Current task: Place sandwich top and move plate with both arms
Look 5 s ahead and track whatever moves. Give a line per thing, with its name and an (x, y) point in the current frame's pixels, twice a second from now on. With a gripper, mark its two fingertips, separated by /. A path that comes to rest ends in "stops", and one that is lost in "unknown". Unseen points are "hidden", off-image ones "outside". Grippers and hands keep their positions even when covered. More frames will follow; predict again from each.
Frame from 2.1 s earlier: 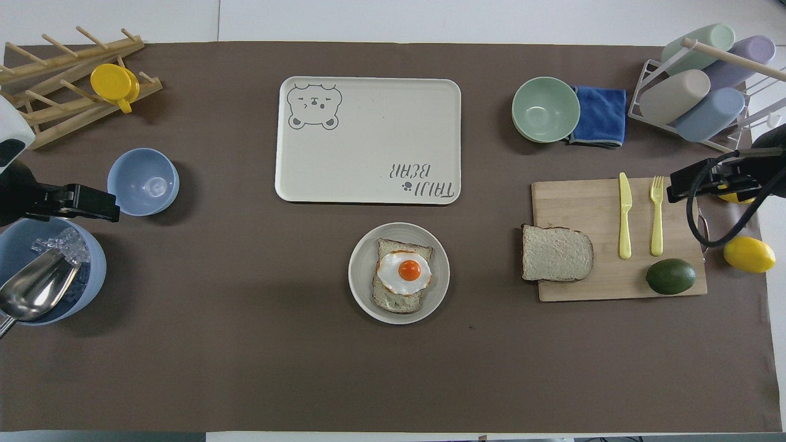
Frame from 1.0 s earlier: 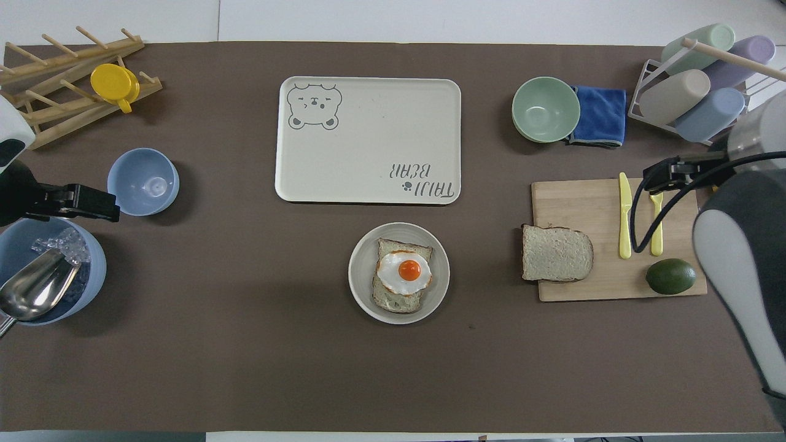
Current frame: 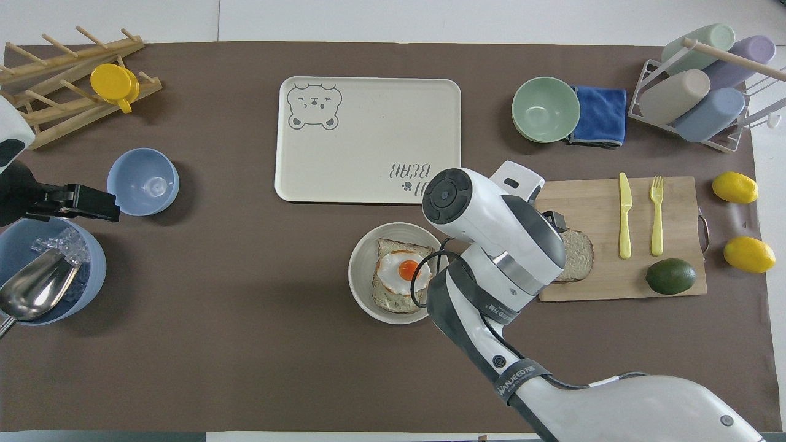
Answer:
plain bread slice: (556, 253) (556, 253) (556, 253) (556, 253) (553, 252) (546, 249) (508, 265) (456, 268) (407, 264) stops
robot's right gripper: (550, 231)/(504, 242) (551, 233)/(507, 242) (550, 241)/(510, 249) (548, 247)/(518, 254) (539, 251)/(528, 254) (538, 247)/(533, 248) (506, 258)/(502, 260) (448, 264)/(443, 264) (412, 263)/(407, 263) (407, 263)/(402, 264) (405, 264)/(400, 265)

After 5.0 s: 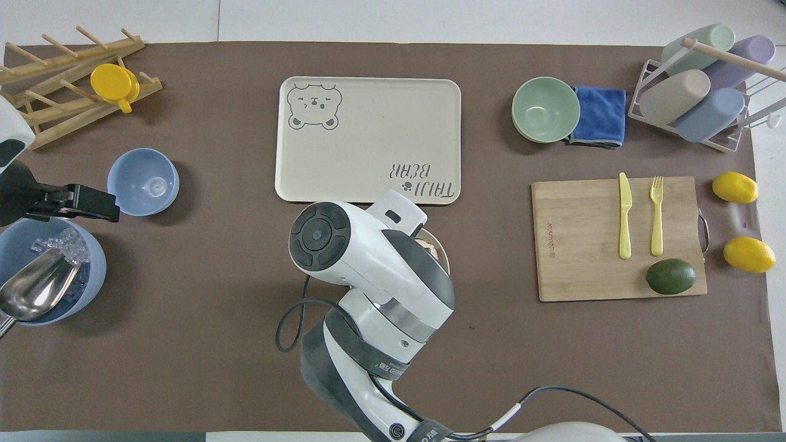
robot's left gripper: (111, 212)/(44, 212) (111, 212)/(44, 213) (111, 213)/(45, 213) (110, 213)/(44, 214) (113, 215)/(47, 215) (156, 222)/(99, 224) (241, 232)/(191, 232) (313, 231)/(268, 231) (337, 250)/(295, 250) (351, 256)/(314, 256) (352, 263)/(325, 263)
robot's right gripper: (405, 264)/(400, 265) (393, 264)/(388, 265) (396, 258)/(372, 258) (399, 250)/(362, 247) (501, 201)/(448, 193) (623, 209)/(561, 205) (688, 218)/(624, 217) (695, 219)/(631, 219) (703, 220)/(639, 219) (713, 215)/(648, 214) (748, 211)/(683, 208)

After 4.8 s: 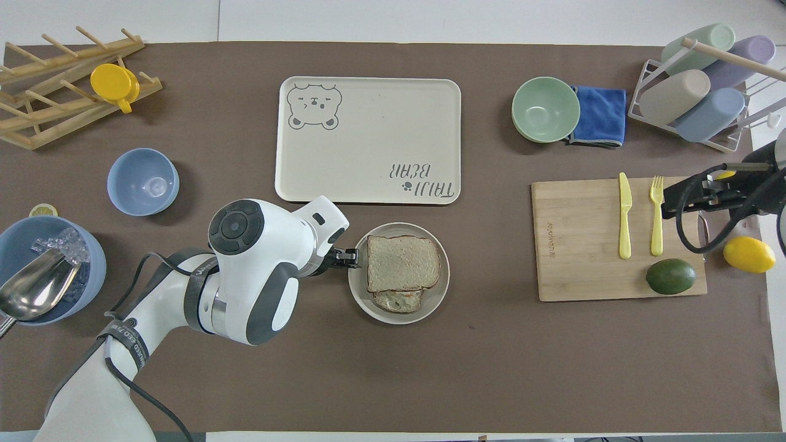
plain bread slice: (403, 263) (403, 263) (403, 263) (404, 262) (399, 257) (381, 222) (364, 164) (367, 137) (374, 130) stops
round white plate: (399, 273) (399, 273) (399, 273) (400, 272) (395, 267) (378, 235) (364, 179) (368, 151) (375, 143) stops
bread slice with fried egg: (402, 276) (402, 276) (402, 276) (403, 275) (398, 271) (381, 239) (367, 185) (370, 157) (378, 148) stops
robot's left gripper: (354, 260)/(323, 260) (354, 267)/(330, 267) (357, 268)/(342, 269) (354, 271)/(352, 271) (350, 268)/(349, 268) (328, 243)/(327, 244) (306, 191)/(305, 192) (320, 161)/(318, 162) (330, 153)/(329, 153) (337, 148)/(319, 156) (287, 122)/(248, 141)
robot's right gripper: (732, 213)/(667, 211) (751, 210)/(686, 208) stops

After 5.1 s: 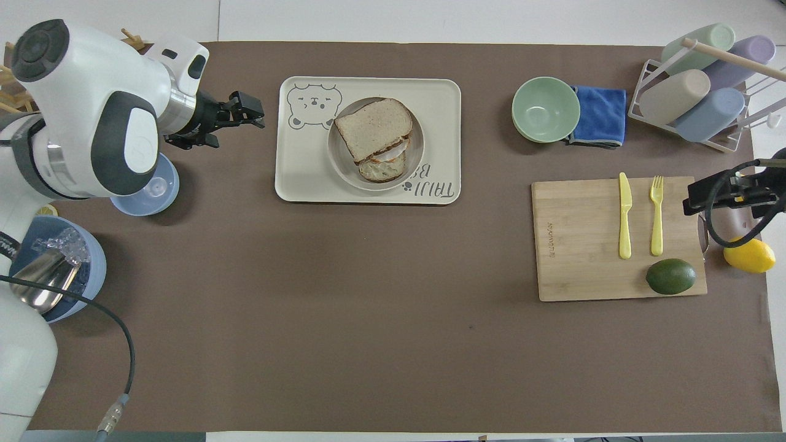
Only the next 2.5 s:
robot's left gripper: (257, 120)/(215, 139) (168, 131)/(115, 149) (109, 172)/(45, 187) (103, 223)/(36, 232) (110, 196)/(44, 205) (119, 195)/(54, 202)

